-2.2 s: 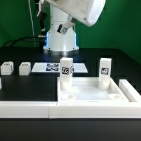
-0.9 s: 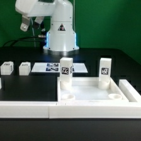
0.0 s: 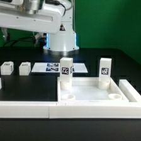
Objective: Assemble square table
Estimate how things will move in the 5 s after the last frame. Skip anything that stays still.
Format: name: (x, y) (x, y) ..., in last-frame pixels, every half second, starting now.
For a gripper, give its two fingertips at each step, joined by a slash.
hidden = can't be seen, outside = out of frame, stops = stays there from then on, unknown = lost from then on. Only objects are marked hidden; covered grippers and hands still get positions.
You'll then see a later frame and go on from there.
white tagged table leg: (25, 69) (25, 69) (25, 69) (25, 69) (25, 69) (25, 69) (26, 69) (26, 69) (26, 69) (27, 69) (28, 67)
gripper: (9, 41)/(32, 43) (14, 42)/(36, 46) (15, 54)/(36, 53) (16, 57)/(37, 56) (16, 64)/(36, 63) (19, 67)/(38, 65) (19, 68)/(38, 65) (19, 69)/(38, 66) (17, 68)/(36, 65) (19, 69)/(36, 67) (24, 69)/(32, 68)

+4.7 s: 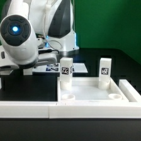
white tagged table leg: (28, 69) (27, 65) (27, 62) (21, 47) (19, 40) (22, 39) (40, 45) (78, 51) (91, 59) (104, 67) (107, 68)
gripper: (23, 69)/(32, 67) (24, 69)/(32, 68) (22, 64)/(30, 62) (16, 50)/(25, 48) (16, 50)/(25, 49) (10, 40)/(21, 39) (32, 48)/(43, 48) (65, 52)/(78, 52) (65, 52)/(78, 52) (101, 71)/(113, 70) (100, 71)/(113, 70)

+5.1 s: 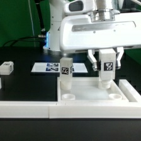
white tagged table leg: (107, 68) (113, 72) (118, 78) (118, 82) (120, 83) (122, 83) (122, 83) (122, 83) (122, 83) (122, 83) (120, 82)
gripper: (101, 70)/(114, 69) (106, 73)/(118, 73) (113, 80)/(124, 79) (111, 84)/(123, 83) (114, 85)/(125, 84) (107, 85)/(131, 84) (106, 85)/(132, 84) (112, 81)/(139, 79) (105, 84)/(132, 81) (106, 81)/(133, 78) (112, 81)/(128, 79)

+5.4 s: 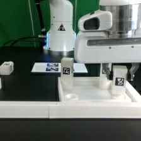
white tagged table leg: (119, 82) (124, 83) (124, 83) (125, 84) (125, 84) stops
white square tabletop: (92, 91) (97, 91) (97, 91) stops
white tagged table leg: (67, 72) (72, 71) (73, 72) stops
white tagged table leg: (106, 71) (110, 71) (111, 72) (112, 72) stops
gripper: (114, 80)/(127, 80) (118, 79)/(130, 82) (120, 80)/(126, 83) (118, 79)/(133, 84) (117, 79)/outside (113, 81)/outside (120, 81)/(133, 81) (118, 80)/(129, 83) (120, 79)/(124, 82) (117, 77)/(133, 83) (113, 78)/(140, 82)

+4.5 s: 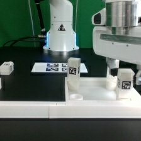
gripper: (117, 77)/(133, 83) (113, 78)/(140, 82) (112, 83)/(140, 83) (120, 83)/(133, 84) (121, 82)/(129, 85) (126, 82)/(128, 86) (117, 81)/(137, 85) (114, 84)/outside (118, 85)/(139, 86) (117, 84)/(125, 88) (119, 85)/(118, 89)

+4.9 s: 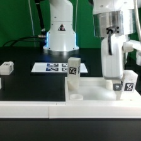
white tagged table leg: (127, 86) (125, 86) (125, 86) (125, 86) (125, 86) (124, 86) (125, 86) (125, 86) (125, 86) (125, 86) (124, 86)
gripper: (120, 85)/(119, 89) (120, 78)/(133, 84) (116, 81)/outside (113, 86)/outside (119, 86)/(135, 86) (119, 85)/(130, 87) (123, 85)/(125, 89) (122, 84)/(134, 90) (113, 86)/(139, 88) (114, 86)/(140, 86) (118, 86)/(131, 87)

